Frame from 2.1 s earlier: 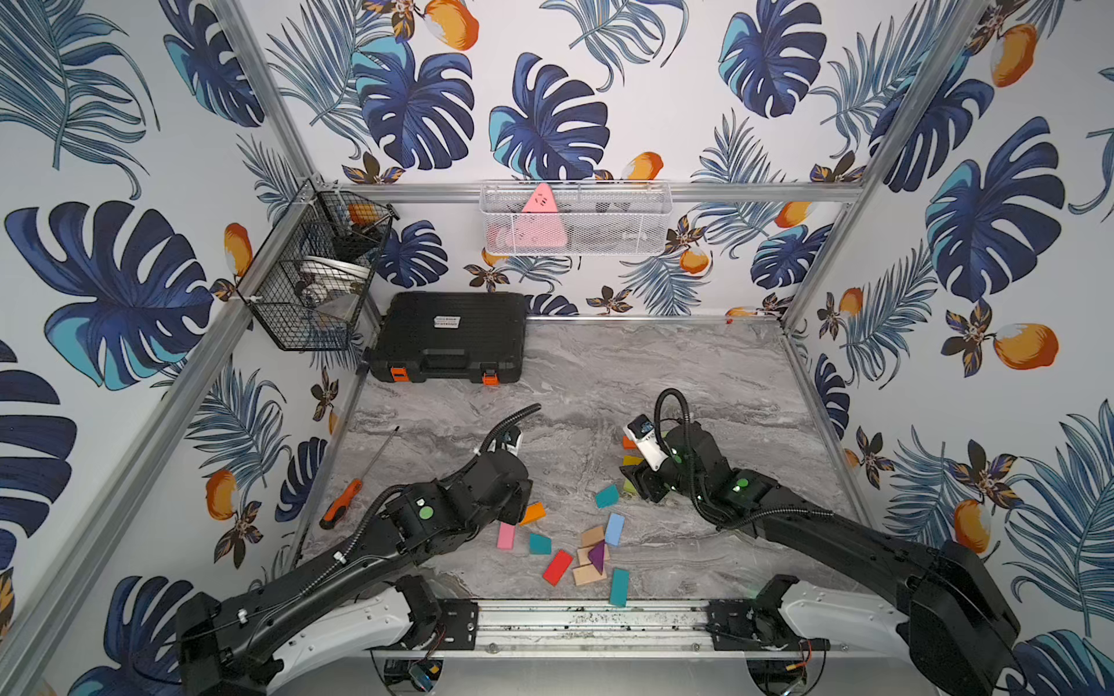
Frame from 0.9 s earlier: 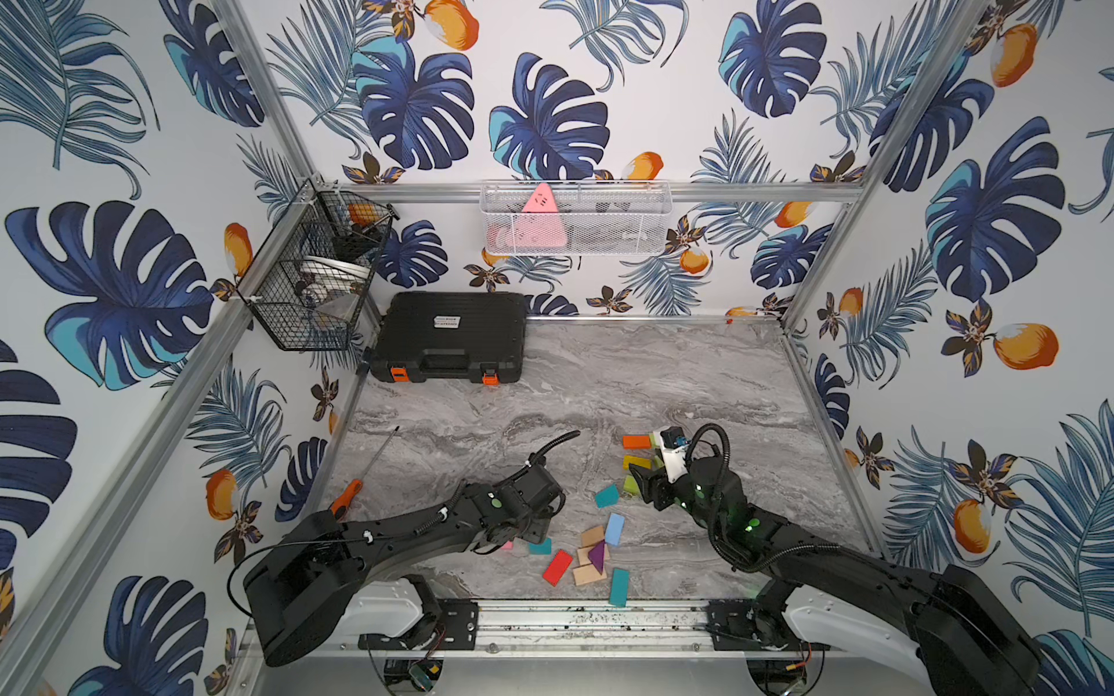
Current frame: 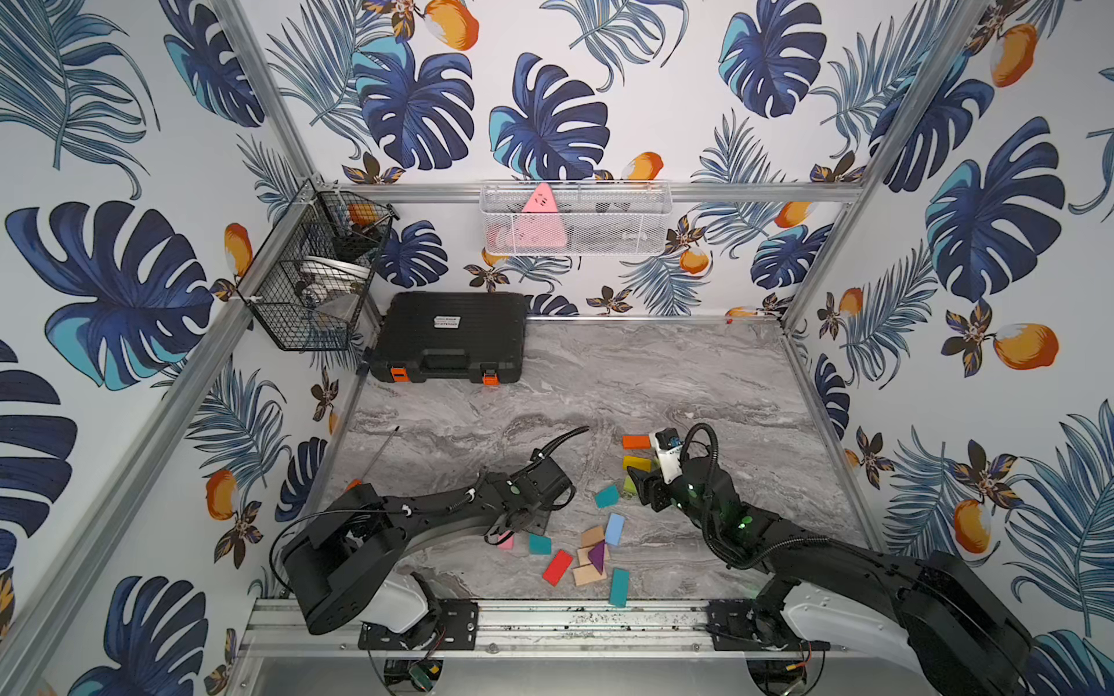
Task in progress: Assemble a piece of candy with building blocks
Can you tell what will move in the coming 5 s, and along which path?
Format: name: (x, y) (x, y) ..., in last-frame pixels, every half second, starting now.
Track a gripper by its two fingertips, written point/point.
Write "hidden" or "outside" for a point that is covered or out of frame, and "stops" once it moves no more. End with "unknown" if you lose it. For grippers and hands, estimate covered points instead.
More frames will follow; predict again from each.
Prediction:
robot's left gripper: (514, 505)/(539, 513) (520, 507)/(536, 512) (530, 498)/(544, 502) (585, 472)/(597, 480) (655, 474)/(665, 486) (679, 483)/(686, 495) (677, 486)/(683, 499) (672, 475)/(677, 490) (666, 467)/(675, 491) (648, 460)/(661, 483) (608, 461)/(629, 480)
robot's right gripper: (629, 468)/(656, 454) (630, 466)/(658, 453) (643, 459)/(675, 448) (698, 441)/(737, 452) (742, 445)/(776, 471) (744, 446)/(778, 473) (741, 447)/(777, 473) (731, 446)/(769, 470) (726, 439)/(764, 462) (712, 436)/(751, 455) (683, 437)/(722, 445)

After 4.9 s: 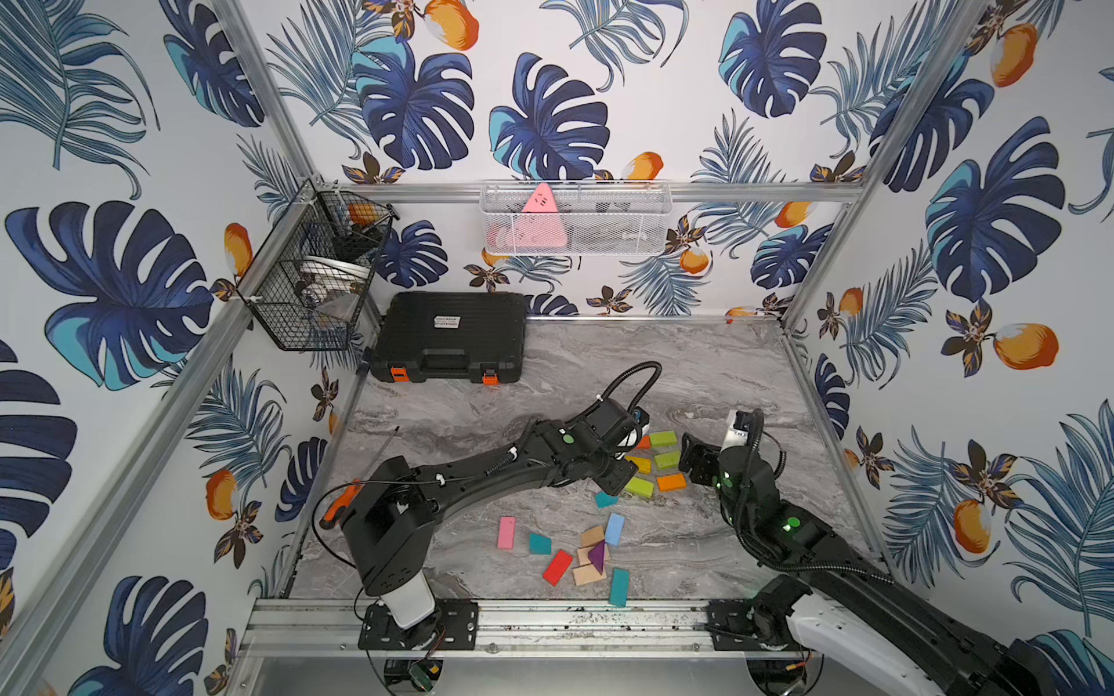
lime green block: (637, 487) (637, 487) (639, 487) (639, 487) (639, 487) (641, 485) (644, 479) (648, 469) stops
robot's left gripper: (610, 456)/(631, 476) (611, 468)/(632, 486) (614, 480)/(634, 499) (610, 485)/(630, 504) (609, 480)/(631, 497) (610, 477)/(637, 496) (609, 473)/(637, 489) (608, 471)/(636, 485) stops
robot's right gripper: (686, 435)/(725, 444) (681, 457)/(716, 463) (682, 474)/(716, 482) (680, 481)/(710, 488) (676, 493)/(701, 500) (673, 494)/(700, 502) (676, 487)/(703, 494) (672, 477)/(697, 484) stops

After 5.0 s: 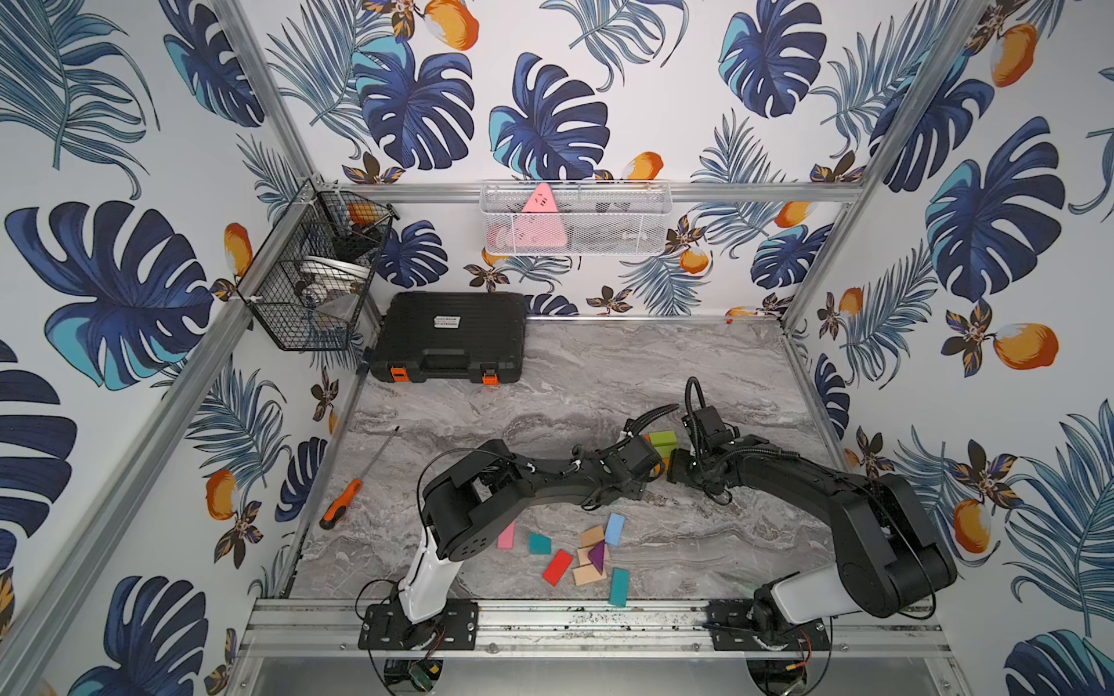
robot's left gripper: (608, 465)/(638, 477) (609, 464)/(639, 475) (604, 473)/(636, 485) (592, 458)/(622, 468) (583, 456)/(607, 462) (596, 451)/(619, 456) (604, 450)/(628, 456) (590, 452)/(617, 459) (591, 439)/(617, 445) (598, 437)/(624, 443) (589, 443)/(616, 450)
robot's right gripper: (668, 474)/(695, 481) (666, 470)/(692, 478) (665, 476)/(693, 485) (679, 453)/(708, 464) (691, 451)/(717, 463) (686, 452)/(711, 464) (683, 450)/(708, 461) (689, 447)/(715, 459) (687, 434)/(711, 445) (684, 430)/(708, 441) (688, 436)/(714, 448)

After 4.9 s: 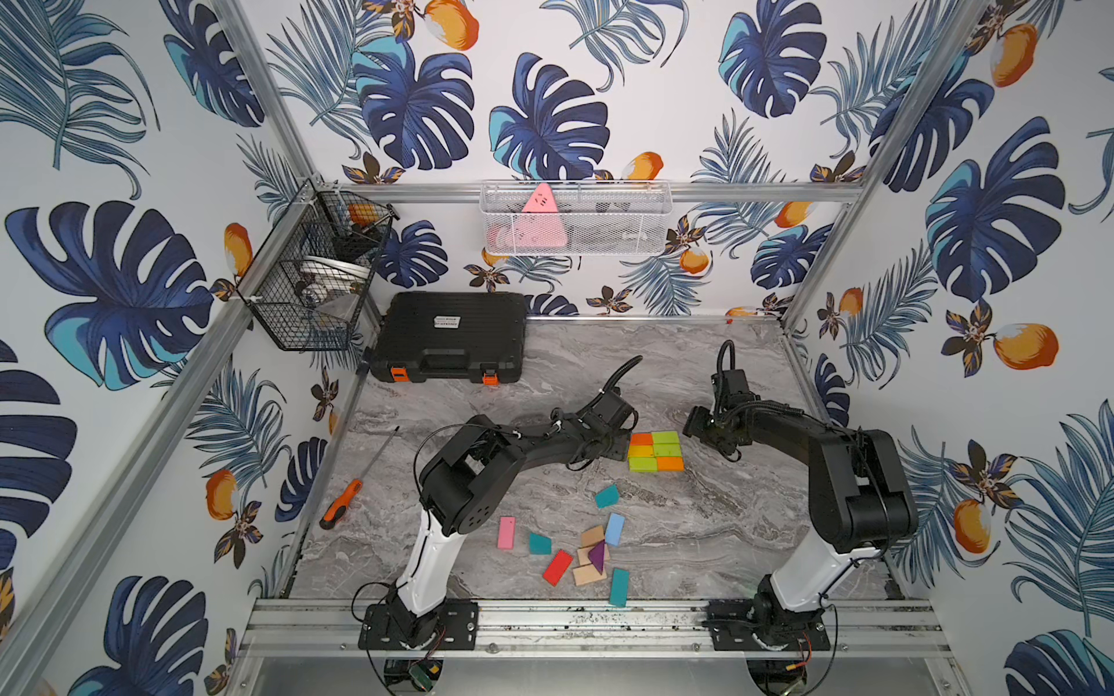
teal triangular block: (606, 496) (606, 496) (606, 496) (606, 496) (604, 497) (604, 498) (603, 498) (605, 448) (626, 413) (639, 410) (641, 418)
robot's left gripper: (597, 438)/(624, 444) (567, 440)/(597, 447) (507, 450)/(541, 459) (491, 461)/(525, 471) stops
robot's right gripper: (684, 430)/(709, 442) (681, 436)/(708, 446) (615, 480)/(647, 464) (611, 508)/(625, 468) (604, 511)/(612, 478) (607, 511)/(612, 484) (607, 506)/(610, 491) (602, 466)/(607, 456) (629, 407)/(636, 406) (640, 410)/(647, 412) (642, 416)/(649, 419)

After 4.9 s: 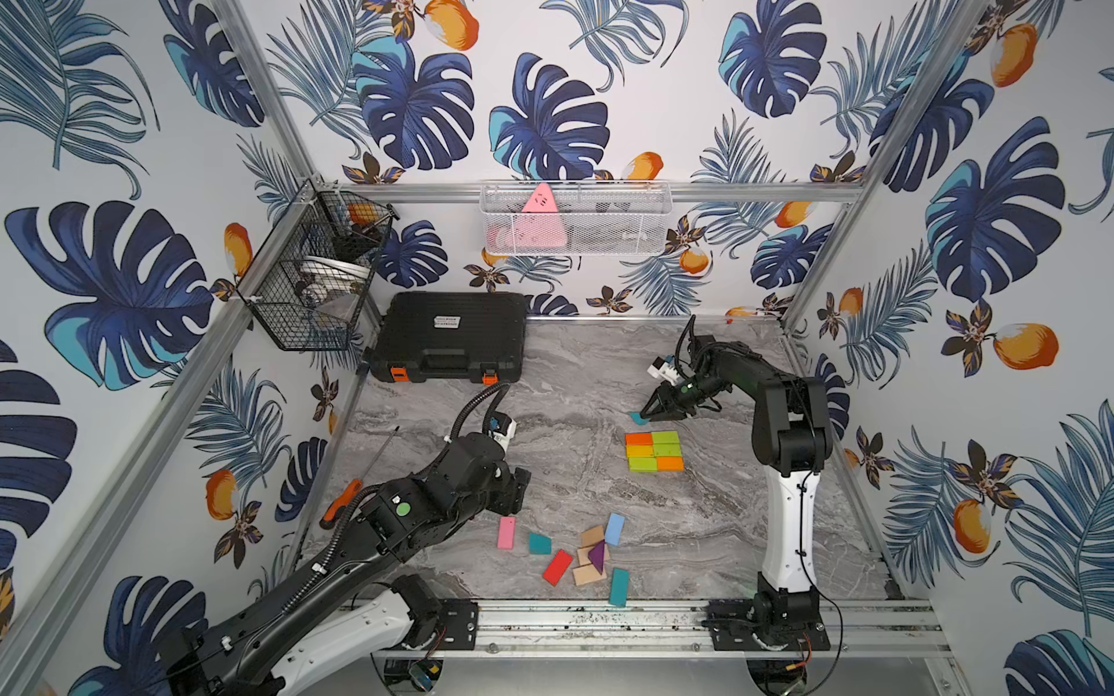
robot's right gripper: (642, 416)/(648, 418) (648, 417)/(654, 419) (647, 417)/(654, 420) (648, 418)/(659, 423) (653, 417)/(660, 421) (654, 412)/(664, 417) (658, 407)/(679, 406) (648, 411)/(665, 401) (650, 414)/(659, 406) stops

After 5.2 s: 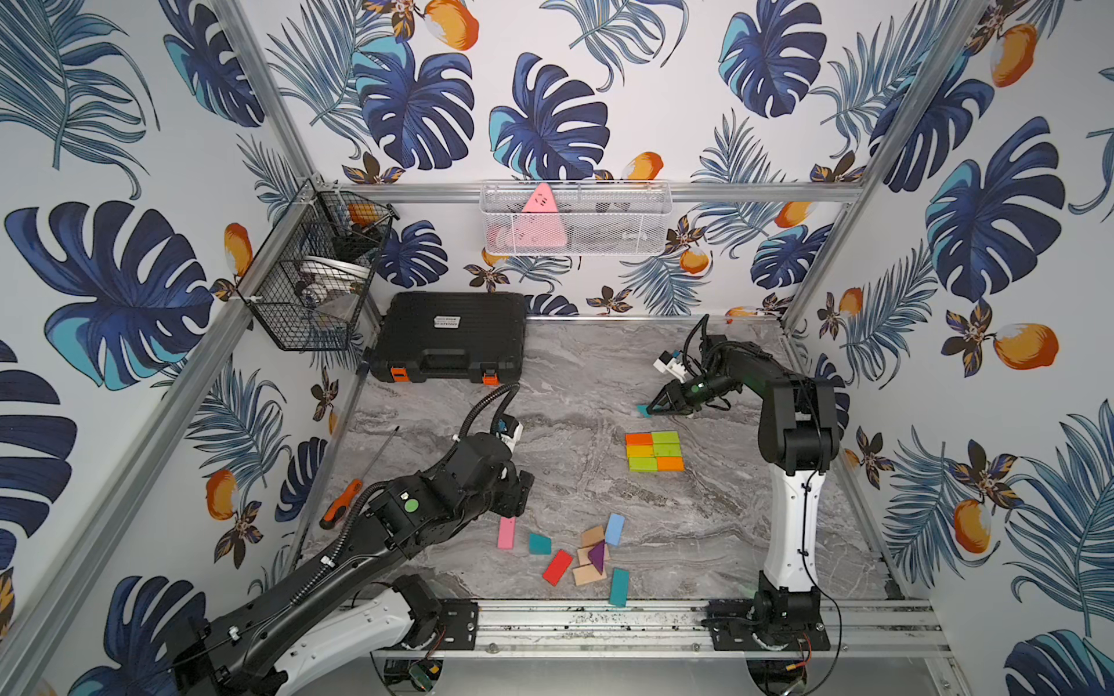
robot's right gripper: (648, 410)/(653, 411) (647, 417)/(652, 418) (646, 417)/(653, 421) (648, 411)/(658, 419) (659, 401)/(678, 407) (645, 386)/(664, 390) (632, 391)/(645, 395) (628, 405)/(637, 411) (624, 407)/(632, 413) stops

